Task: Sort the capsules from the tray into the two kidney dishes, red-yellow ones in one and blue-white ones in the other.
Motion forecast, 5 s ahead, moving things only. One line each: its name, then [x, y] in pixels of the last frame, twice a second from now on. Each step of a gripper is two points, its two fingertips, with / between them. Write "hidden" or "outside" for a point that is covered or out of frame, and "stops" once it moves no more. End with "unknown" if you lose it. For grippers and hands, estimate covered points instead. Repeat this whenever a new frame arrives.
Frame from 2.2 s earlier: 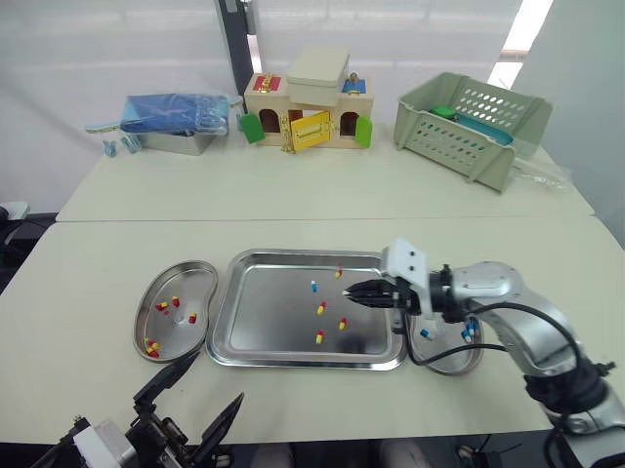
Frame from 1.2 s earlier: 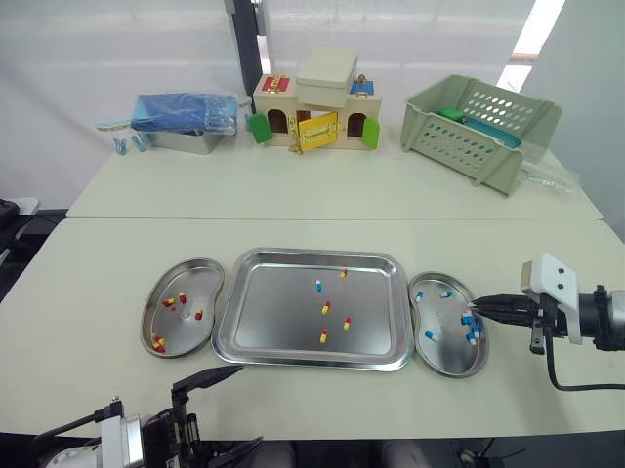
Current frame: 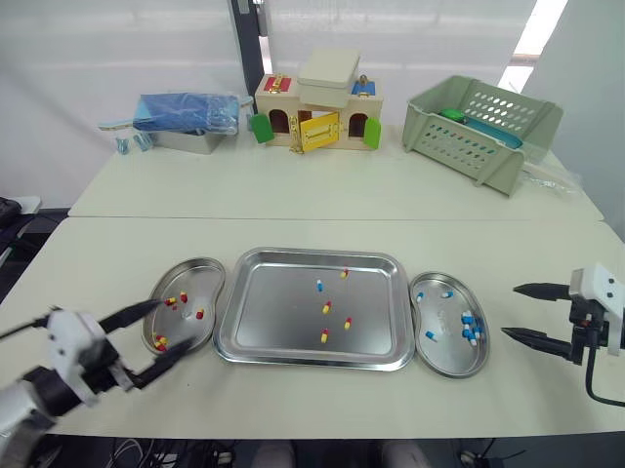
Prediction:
blue-white capsule: [319, 286] [318, 286] [315, 286] [319, 286] [318, 286] [317, 285] [316, 286] [315, 286] [338, 284] [445, 322] [450, 331]
left gripper: [162, 300]/[195, 337] [74, 286]/[113, 315] [46, 287]/[83, 314] [150, 338]/[177, 386] [191, 352]/[223, 402] [197, 352]/[231, 403] [200, 354]/[234, 405] [200, 355]/[234, 408] [209, 357]/[240, 412] [235, 367]/[254, 436] [237, 357]/[253, 424]
right gripper: [513, 289]/[501, 329] [535, 290]/[522, 326] [540, 289]/[526, 324] [469, 265]/[460, 307] [362, 256]/[353, 297] [319, 273]/[308, 292] [316, 280]/[311, 292] [315, 282]/[312, 290] [339, 280]/[337, 287] [445, 316]/[445, 325] [455, 312]/[456, 330]

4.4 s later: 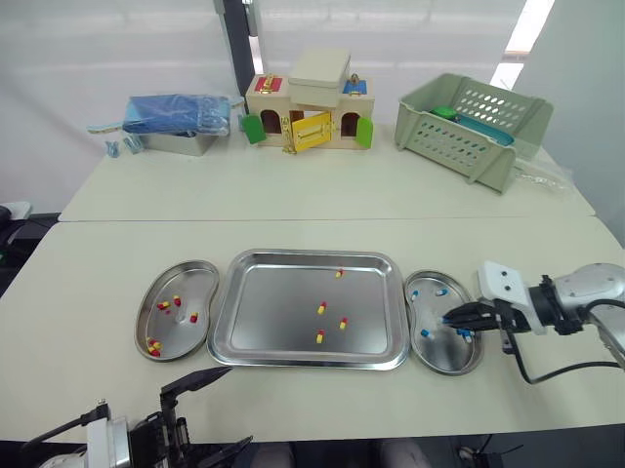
blue-white capsule: [445, 320] [444, 331] [474, 331] stops
left gripper: [232, 368]/[253, 436] [244, 367]/[258, 438] [209, 320]/[235, 368] [147, 303]/[178, 342] [86, 287]/[121, 316] [168, 282]/[189, 320] [280, 294]/[283, 342] [321, 320]/[318, 350] [325, 323]/[324, 350] [328, 327]/[326, 345] [328, 329]/[326, 344]
right gripper: [443, 316]/[443, 324] [451, 317]/[453, 329] [472, 292]/[466, 335] [496, 293]/[487, 334] [520, 294]/[508, 333] [491, 333]/[483, 385] [452, 365]/[446, 428] [443, 362]/[433, 423] [445, 358]/[431, 415] [444, 358]/[427, 413] [442, 358]/[425, 413]

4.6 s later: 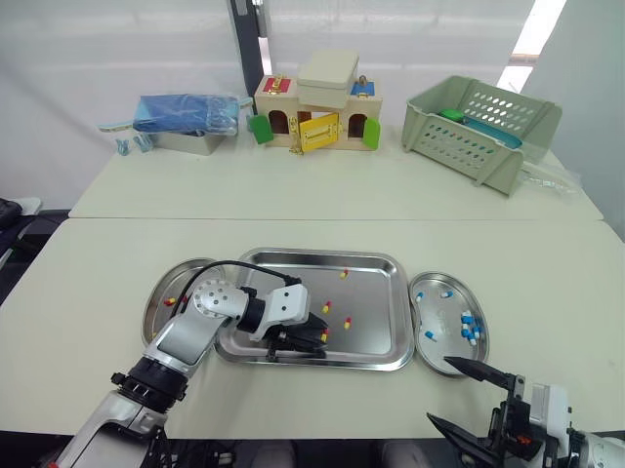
red-yellow capsule: [324, 335] [325, 336] [325, 337] [327, 337] [309, 328] [228, 295] [173, 291] [163, 282] [185, 288] stops
left gripper: [328, 328]/[326, 344] [329, 330]/[327, 344] [329, 332]/[327, 343] [331, 333]/[329, 343] [312, 322]/[312, 334] [229, 290]/[234, 299] [173, 285]/[182, 292] [163, 276]/[198, 300] [174, 270]/[206, 296] [87, 278]/[126, 298] [80, 282]/[119, 304]
right gripper: [443, 358]/[427, 412] [442, 358]/[425, 414] [440, 359]/[423, 415] [439, 357]/[421, 414] [436, 361]/[422, 421] [419, 363]/[414, 431] [417, 359]/[414, 423] [417, 357]/[412, 420] [423, 354]/[418, 415] [505, 307]/[489, 355] [508, 314]/[494, 361]

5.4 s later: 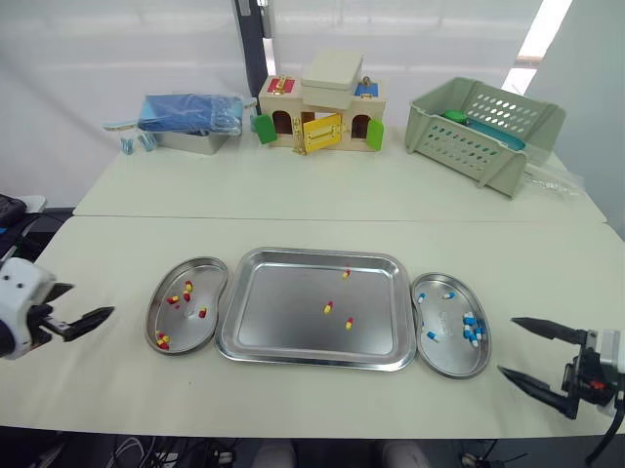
red-yellow capsule: [328, 307] [324, 307] [325, 307] [325, 307] [326, 307] [336, 312] [349, 326] stops
red-yellow capsule: [349, 323] [346, 323] [347, 323] [347, 323] [347, 323] [346, 323] [337, 326] stops
left gripper: [75, 286]/[114, 308] [245, 264]/[262, 301] [311, 289]/[312, 318] [326, 289]/[328, 316] [328, 295]/[330, 315] [329, 300]/[331, 313] [329, 299]/[331, 311] [329, 285]/[330, 318] [338, 302]/[327, 345] [340, 307]/[330, 343] [339, 316]/[333, 339]
right gripper: [511, 319]/[497, 366] [438, 357]/[427, 417] [431, 353]/[413, 408] [426, 348]/[406, 401] [424, 348]/[404, 400] [423, 347]/[402, 398] [423, 344]/[402, 395] [422, 342]/[400, 393] [423, 341]/[400, 391] [421, 338]/[397, 389] [418, 336]/[393, 387]

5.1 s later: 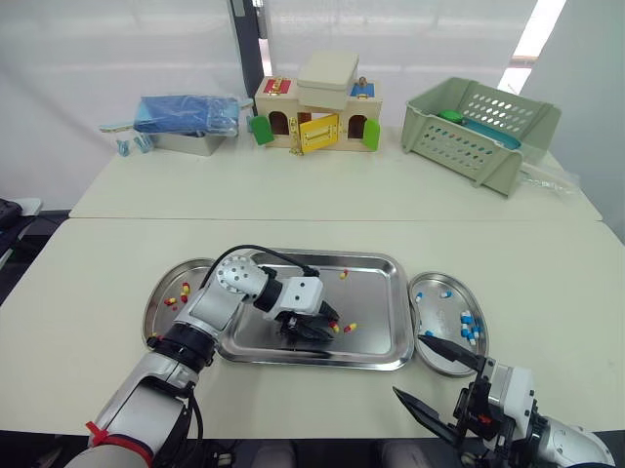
red-yellow capsule: [335, 327] [335, 327] [328, 323] [298, 319] [255, 315] [212, 312] [207, 317] [205, 317] [207, 316] hidden hidden
left gripper: [339, 319]/[334, 338] [339, 324]/[335, 333] [331, 322]/[328, 329] [296, 310]/[296, 318] [246, 297]/[251, 304] [196, 283]/[206, 290] [166, 269]/[201, 289] [102, 269]/[144, 289] [47, 280]/[95, 299] [150, 282]/[183, 310] [253, 284]/[271, 322]
right gripper: [417, 335]/[393, 387] [418, 338]/[395, 389] [415, 345]/[394, 399] [411, 350]/[396, 408] [409, 353]/[400, 413] [408, 355]/[404, 418] [429, 347]/[424, 407] [503, 307]/[490, 357] [542, 297]/[522, 338] [491, 316]/[473, 363] [440, 335]/[425, 388]

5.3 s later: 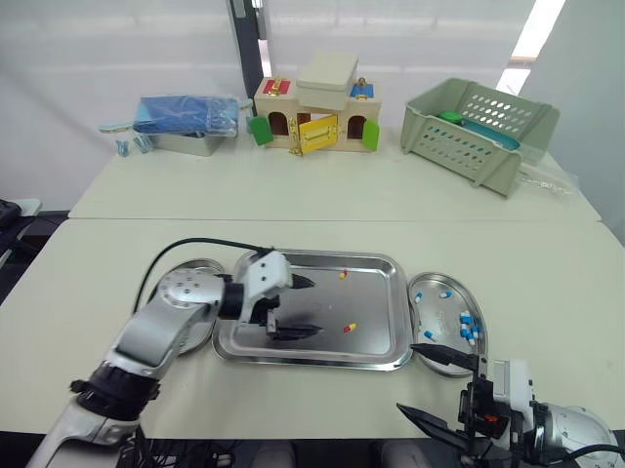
red-yellow capsule: [350, 328] [350, 328] [350, 328] [350, 326] [342, 317] [273, 294] [194, 293] [177, 299] stops
left gripper: [315, 285]/[323, 329] [347, 297]/[351, 342] [352, 308]/[353, 343] [354, 318]/[354, 332] [344, 314]/[343, 320] [275, 291]/[276, 297] [194, 290]/[199, 295] [175, 293]/[184, 299] [170, 288]/[190, 297] [166, 283]/[196, 294] [163, 280]/[200, 292]
right gripper: [409, 346]/[395, 404] [410, 344]/[393, 400] [411, 345]/[393, 400] [411, 344]/[392, 399] [412, 347]/[394, 404] [411, 355]/[404, 417] [412, 355]/[410, 417] [412, 349]/[409, 409] [413, 343]/[409, 402] [415, 338]/[409, 396] [416, 334]/[409, 392]

